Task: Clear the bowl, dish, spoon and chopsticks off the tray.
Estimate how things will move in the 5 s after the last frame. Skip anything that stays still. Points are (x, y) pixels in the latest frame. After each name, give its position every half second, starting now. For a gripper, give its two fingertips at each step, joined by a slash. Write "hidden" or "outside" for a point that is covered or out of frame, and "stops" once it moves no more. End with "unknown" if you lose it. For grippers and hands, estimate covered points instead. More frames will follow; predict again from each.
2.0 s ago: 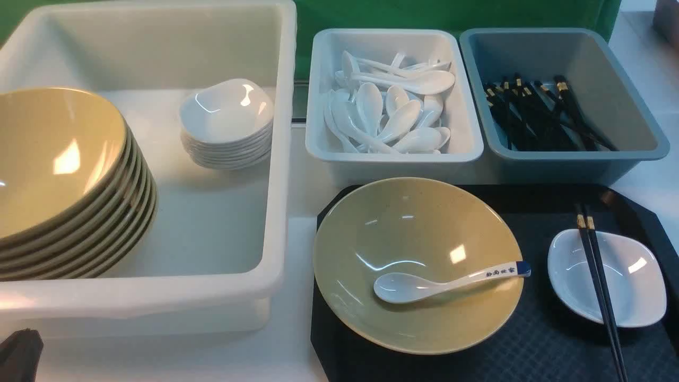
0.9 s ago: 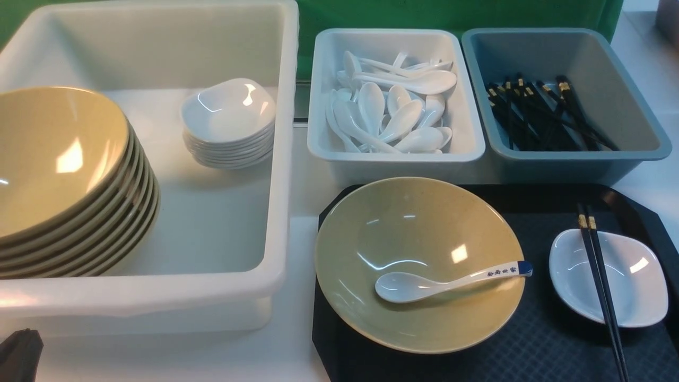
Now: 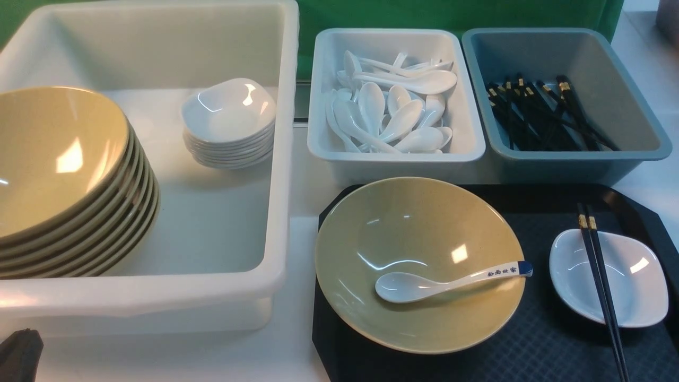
black chopsticks: (603, 294) (603, 294) (603, 294) (603, 294) (603, 294) (603, 294) (603, 294) (607, 294) (620, 252) (608, 76) (537, 41)
robot's left gripper: (27, 346)/(27, 346) (58, 327)/(58, 327) (63, 314)/(63, 314) outside (161, 212)/(161, 212) (297, 272)/(297, 272) (295, 280)/(295, 280) (298, 277)/(298, 277) (294, 282)/(294, 282) (377, 186)/(377, 186) (364, 201)/(364, 201)
robot's right gripper: outside outside outside outside (666, 238)/(672, 236) (586, 269)/(632, 262) (592, 299)/(637, 296) (593, 287)/(612, 287) (620, 281)/(634, 280) (590, 44)/(604, 42) (524, 57)/(540, 58)

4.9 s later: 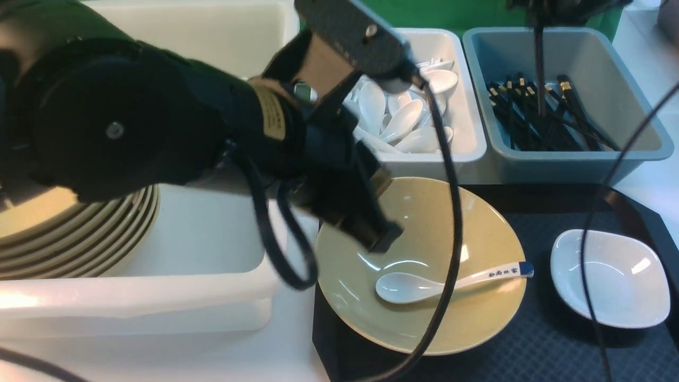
black chopsticks: (539, 25) (529, 102) hidden hidden hidden (526, 119) stops
white spoon with blue tip: (450, 282) (450, 282) (450, 282) (450, 282) (435, 171) (413, 98) (395, 115) (395, 117) (395, 119) hidden hidden
large tan bowl: (420, 265) (420, 265) (420, 265) (420, 265) (420, 265) (420, 265) (420, 266) (421, 266) (422, 267) (411, 238) (243, 93)
robot's left gripper: (378, 183)/(378, 183) (296, 191)/(296, 191) (191, 300)/(191, 300) (208, 316)/(208, 316) (209, 313)/(209, 313) (216, 300)/(216, 300) (232, 260)/(233, 260) (335, 173)/(367, 198) (349, 197)/(379, 216) (379, 208)/(381, 209) outside
robot's right gripper: (528, 26)/(540, 26) (500, 95)/(532, 89) (457, 239)/(470, 204) (466, 298)/(467, 263) (465, 279)/(465, 271) (406, 38)/(414, 34) (417, 56)/(459, 38) (566, 17)/outside outside (646, 101)/(672, 80) (574, 42)/(576, 39)

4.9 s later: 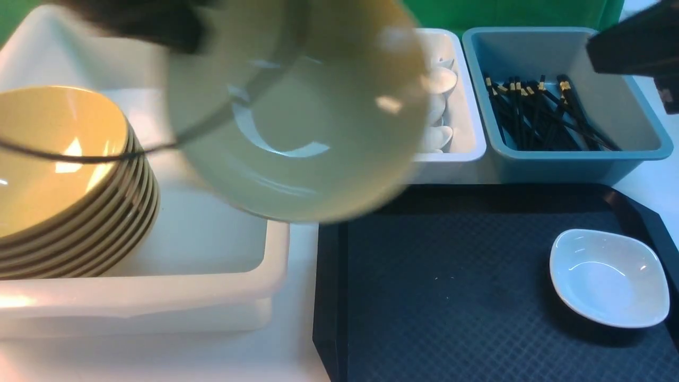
large tan bowl: (298, 98) (21, 76) (23, 123) (23, 142) (23, 153) stops
small white dish: (609, 278) (609, 278) (609, 278) (609, 278) (609, 278) (609, 278) (592, 251) (576, 224) (559, 197) (352, 107) (198, 49)
robot's left gripper: (129, 34)/(130, 34) outside outside outside outside (367, 156)/(424, 173) (535, 220)/(585, 247) (560, 264)/(583, 276) (535, 150)/(536, 151) outside (165, 37)/(166, 37)
robot's right gripper: (589, 48)/(592, 45) (513, 66)/(515, 63) (508, 72)/(510, 69) (502, 45)/(505, 41) (494, 45)/(497, 42) (647, 162)/(650, 160) outside outside outside (494, 174)/(495, 170) (393, 215)/(395, 210)

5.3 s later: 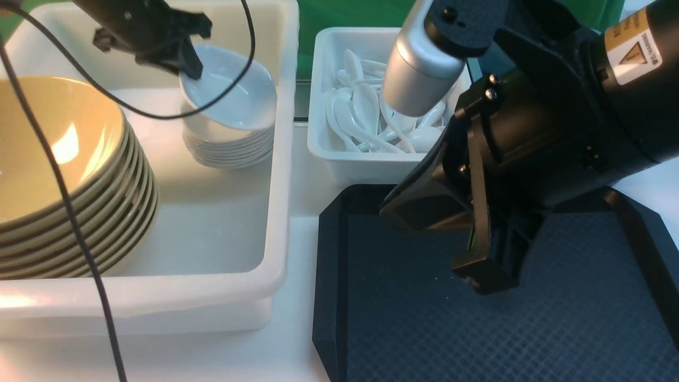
small white dish: (228, 88) (217, 94) (216, 102) (229, 107) stops
robot's left gripper: (197, 75)/(197, 75) (185, 80)/(196, 80) (151, 41)/(199, 41) (166, 4)/(167, 4) (124, 104)/(124, 104) (46, 259)/(46, 259) (17, 294)/(17, 294) (19, 304)/(20, 304) stops
robot's right gripper: (395, 218)/(397, 214) (400, 225)/(402, 220) (401, 226)/(403, 221) (470, 177)/(473, 172) (604, 292)/(607, 287) (611, 246)/(614, 240) (607, 281)/(610, 273) (609, 289)/(612, 281) outside outside outside

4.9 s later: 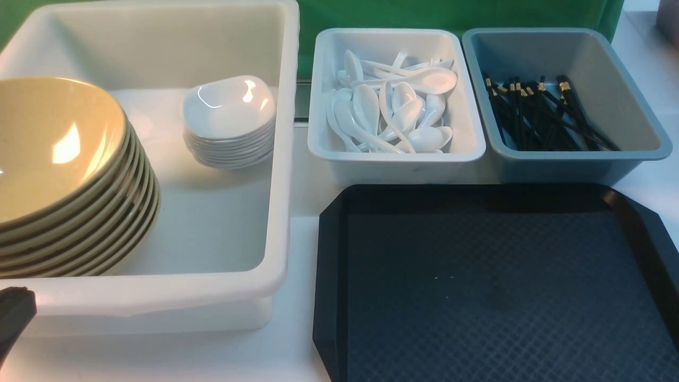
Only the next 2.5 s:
robot's left gripper: (19, 305)/(19, 305) (25, 291)/(25, 292) outside (28, 346)/(29, 346) stops

